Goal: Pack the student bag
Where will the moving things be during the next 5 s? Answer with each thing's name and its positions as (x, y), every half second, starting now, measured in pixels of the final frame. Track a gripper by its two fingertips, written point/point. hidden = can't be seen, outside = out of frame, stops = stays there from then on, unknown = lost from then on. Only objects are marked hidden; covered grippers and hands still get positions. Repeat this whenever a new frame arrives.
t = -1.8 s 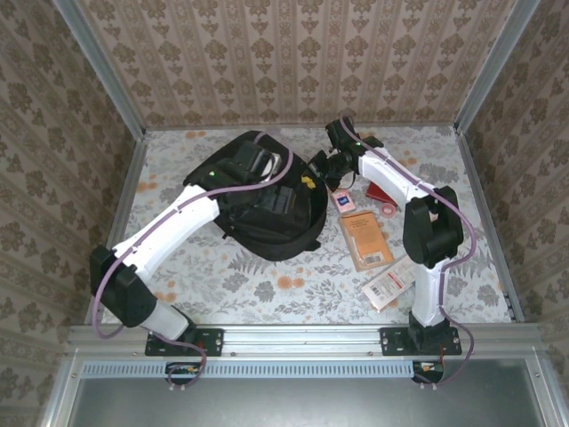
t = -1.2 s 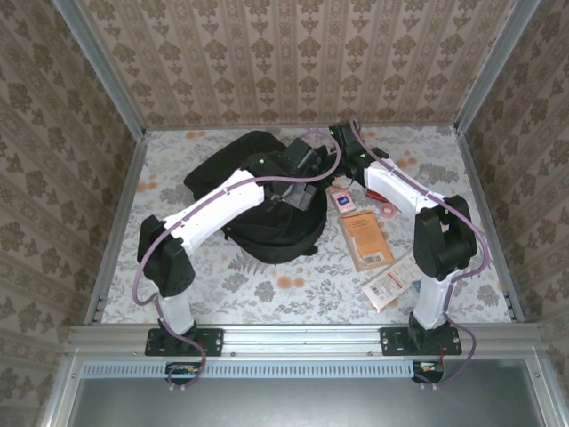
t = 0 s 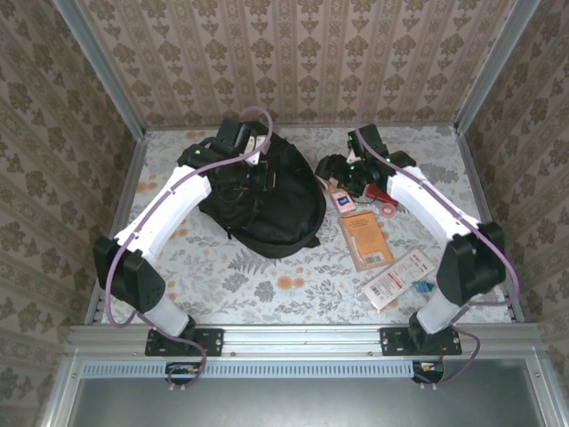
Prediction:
black backpack: (260, 196) (259, 213) (261, 217) (263, 220) (263, 220) (263, 219) (261, 217) (260, 216) (249, 216) (223, 221) (223, 222)
robot's left gripper: (271, 183)/(272, 183) (272, 193)/(273, 193) (290, 203)/(291, 203) (289, 203)/(291, 204) (281, 199)/(289, 204) (285, 205)/(295, 209) (284, 197)/(284, 197) (268, 180)/(269, 180) (255, 182)/(255, 182) (230, 187)/(230, 187) (231, 193)/(231, 192)
robot's right gripper: (319, 175)/(337, 187) (310, 183)/(331, 190) (303, 164)/(314, 185) (291, 175)/(293, 179) (292, 176)/(293, 177) (293, 176)/(293, 177) (292, 169)/(299, 183) (317, 176)/(337, 186) (301, 210)/(320, 215) (306, 191)/(328, 190) (301, 170)/(328, 164)

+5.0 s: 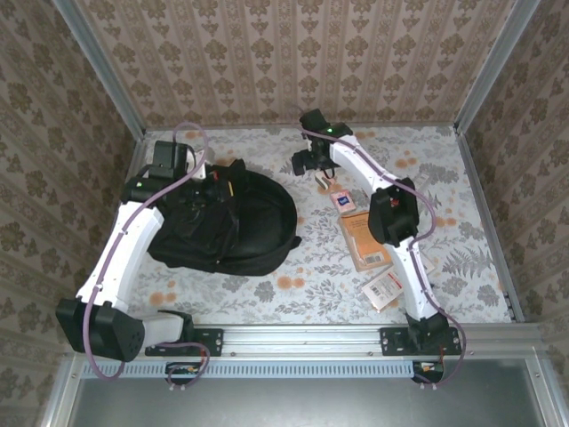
black backpack: (223, 222) (226, 229) (227, 232) (227, 228) (235, 222) (257, 217) (261, 212) (254, 212) (260, 225) stops
small pink stapler: (323, 181) (320, 183) (318, 185) (320, 183) (322, 186) (306, 201) (288, 197) hidden hidden hidden hidden
robot's left gripper: (231, 192)/(231, 192) (232, 204)/(232, 204) (236, 208)/(236, 208) (236, 203)/(236, 203) (247, 187)/(247, 187) (277, 173)/(277, 173) (280, 169)/(280, 169) (272, 164)/(272, 164) (262, 189)/(262, 189) (246, 188)/(246, 188) (252, 193)/(252, 193)
robot's right gripper: (301, 170)/(328, 164) (306, 183)/(329, 177) (311, 187)/(325, 183) (316, 186)/(324, 184) (319, 172)/(327, 172) (288, 204)/(296, 204) (276, 191)/(285, 197) (263, 187)/(278, 199) (302, 164)/(317, 172) (369, 216)/(393, 227) (404, 249)/(422, 274)

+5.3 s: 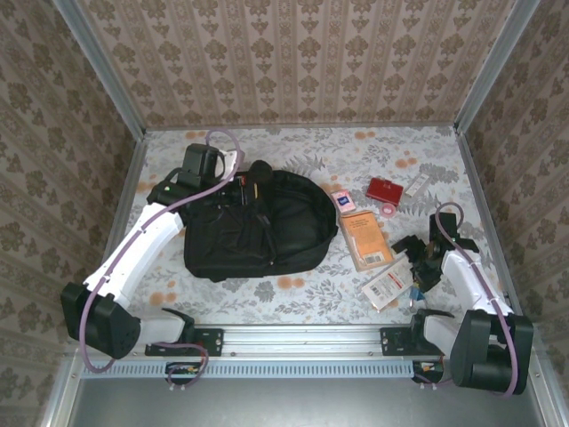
blue drawing compass: (415, 295) (415, 295) (414, 295) (414, 295) (409, 292) (395, 281) (393, 267) (357, 226) hidden hidden hidden
flat white stationery packet: (397, 279) (393, 276) (391, 274) (391, 274) (391, 274) (389, 268) stops
robot's left gripper: (255, 192)/(255, 192) (255, 191)/(255, 191) (257, 192)/(257, 192) (257, 192)/(257, 192) (257, 193)/(257, 193) (257, 193)/(257, 193) (257, 193)/(257, 193) (259, 185)/(259, 185) (264, 173)/(265, 173) (262, 176)/(262, 176) (245, 186)/(245, 186)
robot's right gripper: (396, 254)/(414, 281) (389, 246)/(401, 264) (408, 248)/(437, 269) (401, 280)/(434, 296) (391, 286)/(416, 298) (387, 282)/(400, 290) (392, 278)/(399, 282) (364, 217)/(372, 221) (279, 199)/(286, 201) (232, 204)/(256, 213) (265, 184)/(288, 194)

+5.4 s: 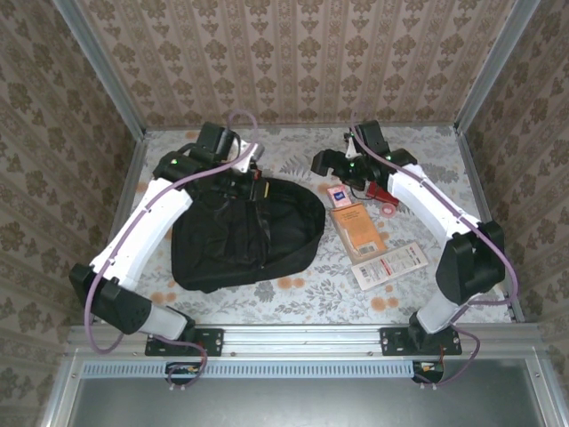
black backpack: (244, 234) (244, 234) (244, 234) (244, 234) (246, 233) (252, 227) (259, 221) (253, 215) (247, 209) (251, 212) (248, 205)
pink tape roll: (388, 210) (388, 210) (388, 210) (387, 210) (387, 210) hidden hidden hidden (254, 237) (267, 224) (259, 217)
robot's left gripper: (265, 192)/(265, 192) (272, 192)/(272, 192) (271, 189)/(272, 189) (272, 188)/(272, 188) (272, 188)/(272, 188) (273, 186)/(273, 186) (285, 169)/(285, 169) (296, 171)/(297, 171) (260, 166)/(260, 166) (265, 183)/(265, 183) (257, 163)/(257, 163)
robot's right gripper: (316, 168)/(341, 179) (369, 179)/(399, 188) (372, 197)/(401, 205) (373, 208)/(399, 215) (377, 209)/(394, 214) (380, 205)/(394, 210) (341, 189)/(357, 193) (300, 215)/(315, 216) (247, 233)/(262, 237) (263, 218)/(278, 226) (247, 199)/(268, 216)

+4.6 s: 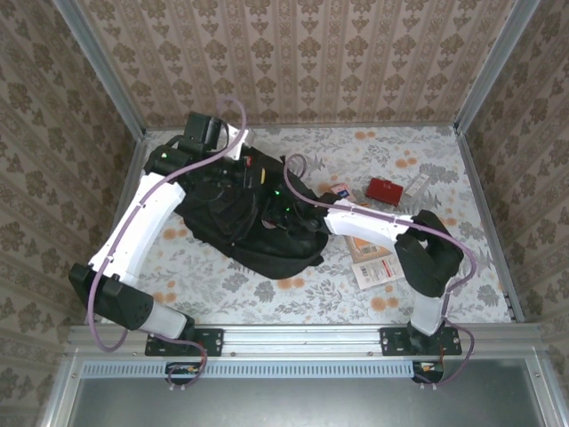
pink tape roll: (269, 222) (256, 215) (262, 216) stops
robot's left gripper: (264, 178)/(264, 178) (256, 163)/(257, 163) (263, 165)/(263, 165) (280, 170)/(280, 170) (275, 173)/(283, 170) (262, 173)/(270, 171) (265, 175)/(267, 175) (262, 173)/(262, 173) (260, 171)/(260, 171) (272, 183)/(273, 183) (263, 186)/(263, 186)
robot's right gripper: (263, 215)/(278, 224) (246, 199)/(268, 215) (267, 185)/(291, 194) (301, 183)/(320, 188) (265, 194)/(277, 201) (259, 186)/(270, 194) (260, 189)/(270, 196) (264, 188)/(280, 198) (351, 160)/(378, 176) (402, 171)/(429, 186) (407, 175)/(429, 193)

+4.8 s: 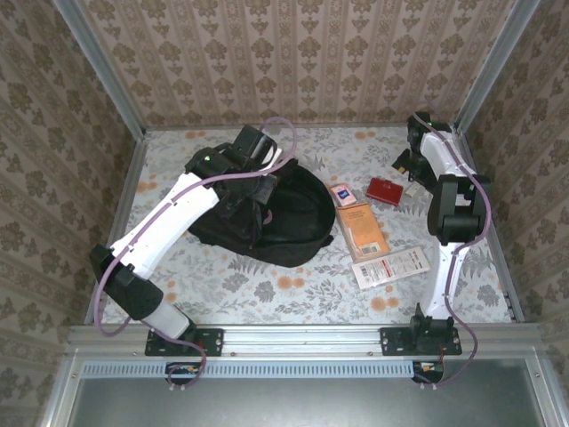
small clear ruler: (417, 185) (417, 185) (417, 185) (419, 185) (374, 192) (297, 202) hidden hidden hidden hidden hidden
robot's left gripper: (265, 187)/(265, 187) (264, 186)/(264, 186) (265, 185)/(265, 185) (264, 180)/(264, 180) (258, 172)/(258, 172) (256, 169)/(256, 169) (265, 158)/(265, 158) (267, 160)/(267, 160) (260, 171)/(260, 171) (262, 173)/(262, 173) (264, 174)/(265, 174)
robot's right gripper: (405, 174)/(429, 190) (406, 181)/(427, 198) (410, 185)/(422, 196) (418, 185)/(429, 195) (361, 186)/(374, 196) (283, 198)/(297, 204) (254, 193)/(267, 202) (240, 192)/(260, 207) (269, 183)/(291, 191) (346, 160)/(369, 173) (369, 154)/(390, 169)

